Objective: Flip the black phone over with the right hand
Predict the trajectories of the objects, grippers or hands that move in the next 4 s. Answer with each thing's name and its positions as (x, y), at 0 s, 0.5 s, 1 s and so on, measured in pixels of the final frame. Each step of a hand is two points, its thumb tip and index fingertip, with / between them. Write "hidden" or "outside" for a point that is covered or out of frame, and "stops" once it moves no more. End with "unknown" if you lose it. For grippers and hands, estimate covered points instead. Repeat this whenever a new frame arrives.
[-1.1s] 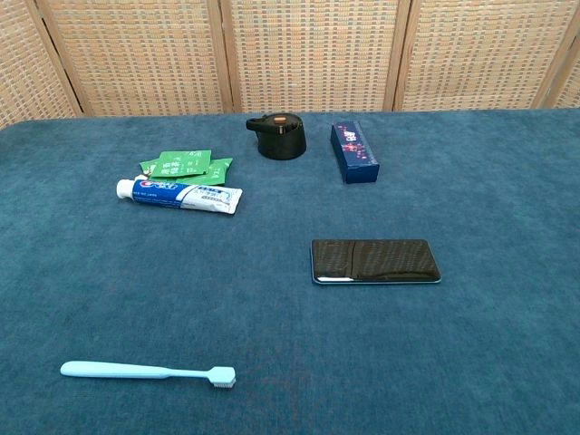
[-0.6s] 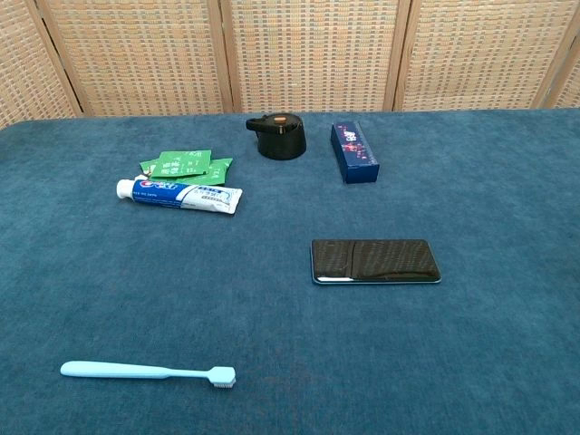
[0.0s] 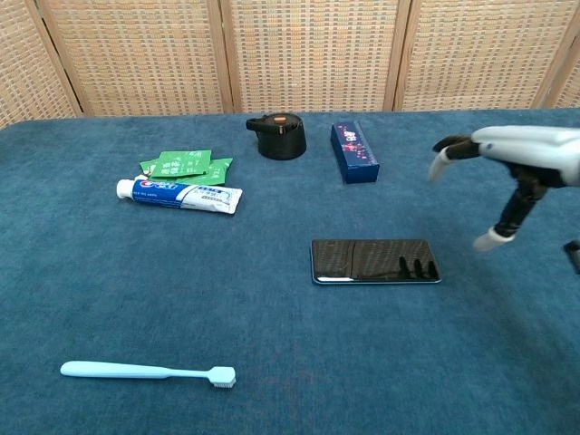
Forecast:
black phone with light blue back: (375, 261) (375, 261) (375, 261) (371, 261) (351, 252) (338, 232) (376, 224) (435, 255) (435, 255)
right robot hand: (477, 246)/(431, 178) (384, 280)/(352, 221) (363, 288)/(332, 231) (350, 291)/(323, 237) (330, 278)/(307, 223) (327, 245)/(314, 184) (388, 217)/(392, 157) (502, 236)/(498, 187) outside

